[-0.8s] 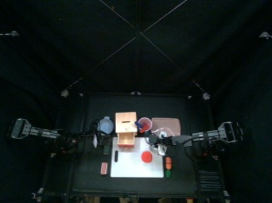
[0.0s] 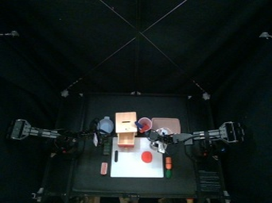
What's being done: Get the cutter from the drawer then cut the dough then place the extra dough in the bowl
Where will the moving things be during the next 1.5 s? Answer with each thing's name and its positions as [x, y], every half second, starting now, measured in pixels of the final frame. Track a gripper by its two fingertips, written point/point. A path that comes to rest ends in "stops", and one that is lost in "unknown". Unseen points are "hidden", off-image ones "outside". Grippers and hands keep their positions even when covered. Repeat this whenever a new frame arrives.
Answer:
left gripper: [100, 143]/[100, 137] [107, 130]/[107, 124] [116, 118]/[115, 113] [121, 114]/[120, 108]
right gripper: [156, 150]/[158, 137] [150, 153]/[151, 139] [142, 157]/[141, 142] [131, 160]/[130, 145]

